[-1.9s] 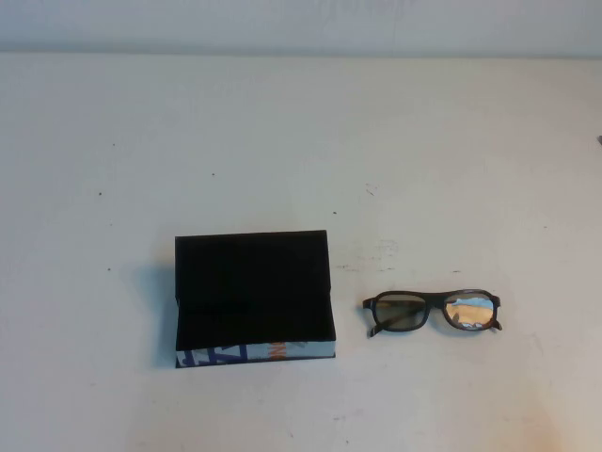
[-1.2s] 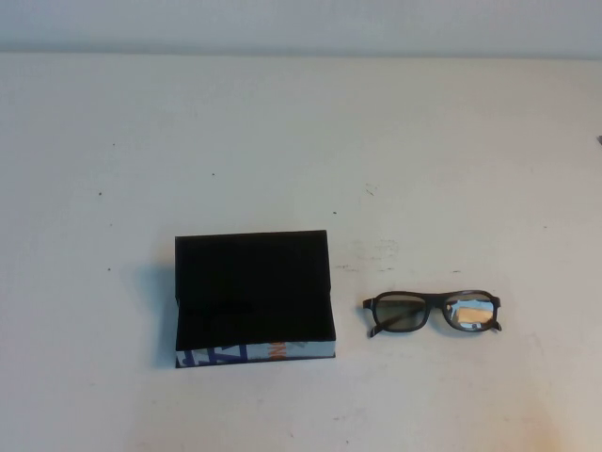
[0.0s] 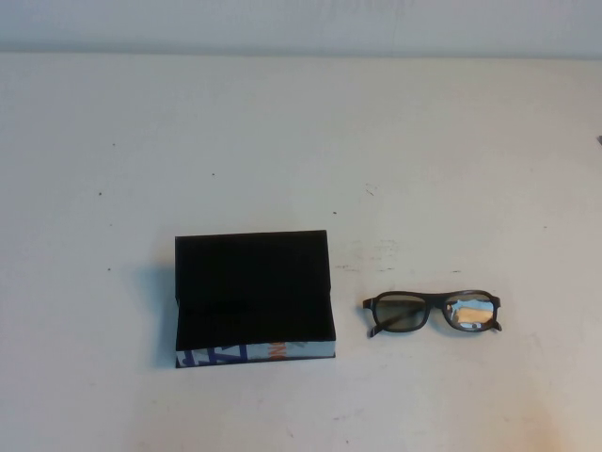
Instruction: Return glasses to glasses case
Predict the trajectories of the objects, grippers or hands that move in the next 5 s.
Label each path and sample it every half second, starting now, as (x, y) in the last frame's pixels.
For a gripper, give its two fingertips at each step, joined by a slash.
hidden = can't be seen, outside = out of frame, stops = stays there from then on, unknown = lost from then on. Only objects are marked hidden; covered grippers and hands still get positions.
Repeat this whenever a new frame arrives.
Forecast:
robot's right gripper: outside outside outside outside outside outside outside (530, 359)/(530, 359) (448, 322)/(450, 300) (449, 328)/(442, 291) (435, 317)/(429, 282)

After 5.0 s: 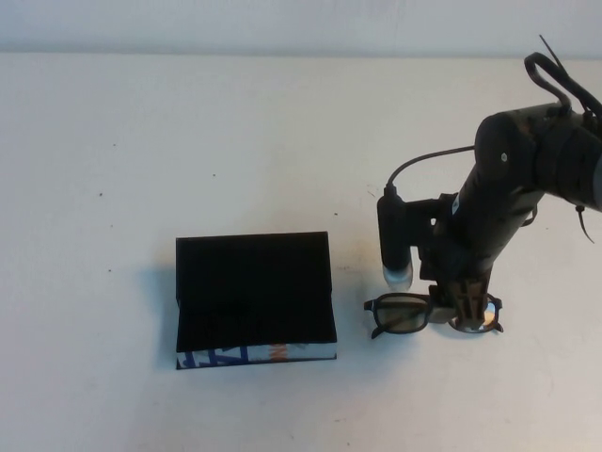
black-framed glasses: (433, 313) (433, 313) (433, 313) (431, 308) (428, 301) (319, 306) (263, 312) (260, 313) (260, 315) stops
robot's right gripper: (435, 317)/(429, 282) (436, 323)/(430, 289) (436, 334)/(430, 301) (441, 331)/(438, 316) (447, 319)/(445, 312) (287, 294)/(284, 287) (268, 319)/(266, 313) (258, 317)/(257, 310) (258, 321)/(256, 314) (259, 327)/(258, 320) (261, 338)/(257, 313)

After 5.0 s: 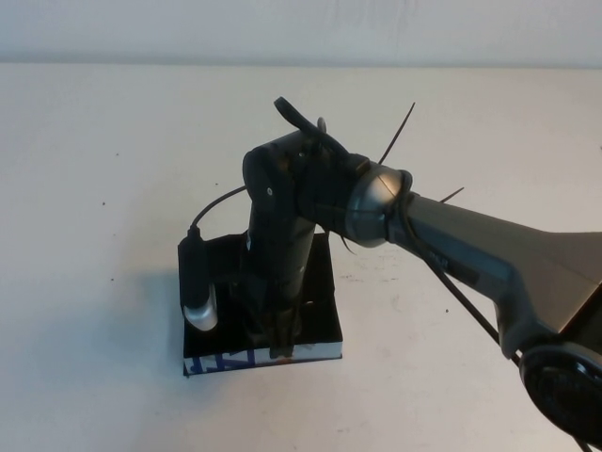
black-framed glasses: (260, 318) (256, 310) (256, 305) stops
black glasses case with printed side: (260, 304) (258, 298) (257, 293) (257, 293) (257, 293) (257, 293) (257, 293) (257, 293) (257, 291) stops
robot's right gripper: (261, 338)/(257, 313) (257, 276)/(254, 245) (257, 250)/(257, 248) (248, 261)/(248, 261) (262, 302)/(262, 278) (271, 325)/(269, 304) (261, 311)/(259, 291) (265, 314)/(263, 295) (266, 310)/(265, 290) (263, 300)/(262, 277) (262, 308)/(261, 285)

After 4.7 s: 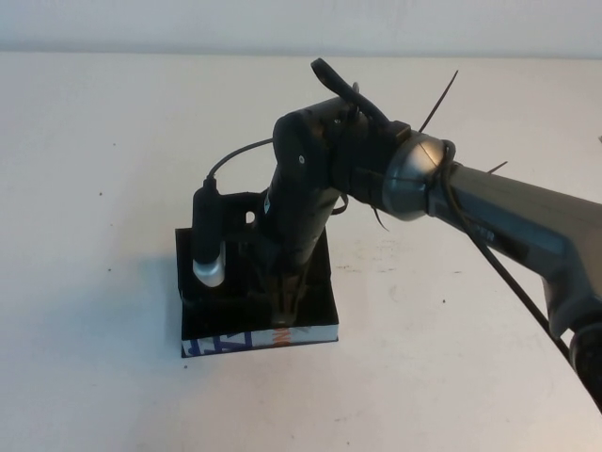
black-framed glasses: (256, 300) (257, 302) (257, 303) (259, 302) (261, 303) (262, 309) (262, 315) stops
robot's right gripper: (263, 305)/(262, 282) (262, 308)/(261, 287) (265, 315)/(264, 302) (268, 314)/(268, 310) (274, 312)/(273, 309) (273, 316)/(273, 313) (272, 323)/(271, 320) (271, 319)/(268, 294) (268, 259)/(268, 251) (270, 248)/(270, 248) (291, 205)/(291, 205)

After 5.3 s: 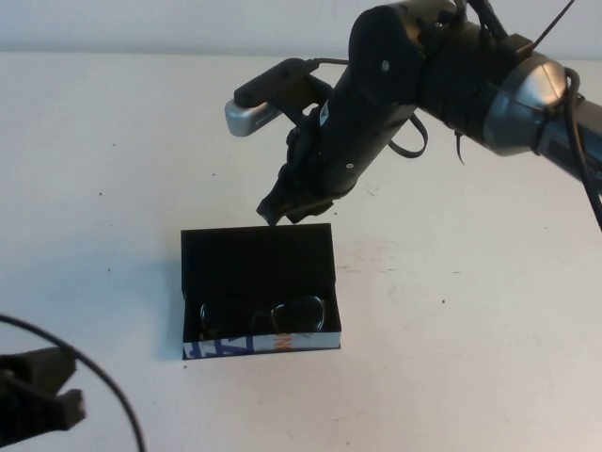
black glasses case with printed side: (260, 291) (260, 291) (263, 299) (263, 296) (262, 295) (259, 302) (257, 310) (256, 315) stops
robot's left gripper: (82, 350)/(82, 350) (232, 374)/(232, 374) (254, 371)/(254, 371) (252, 353)/(252, 353) (249, 352)/(249, 352) (248, 351)/(248, 351) (248, 349)/(248, 349) (248, 346)/(248, 346) (175, 244)/(175, 244) outside outside
robot's right gripper: (293, 211)/(293, 211) (301, 202)/(301, 202) (284, 191)/(284, 191) (272, 212)/(272, 212) (258, 217)/(258, 217) (261, 226)/(261, 226) (247, 288)/(247, 288) (263, 332)/(263, 332) (291, 258)/(291, 258) (457, 317)/(457, 317) (580, 370)/(580, 370)

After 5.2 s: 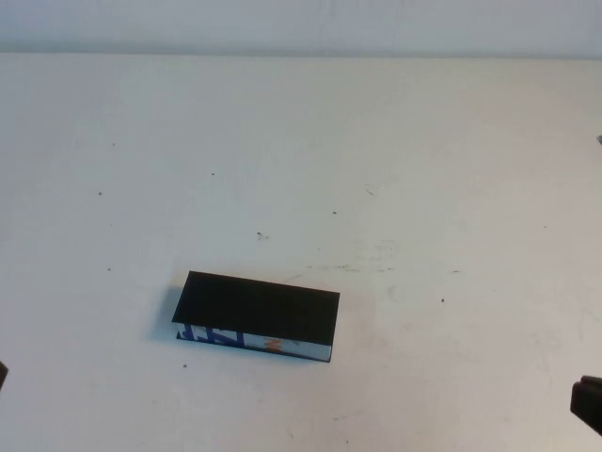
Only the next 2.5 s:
robot's right gripper: (585, 390)/(585, 390) (597, 418)/(597, 418) outside outside stops

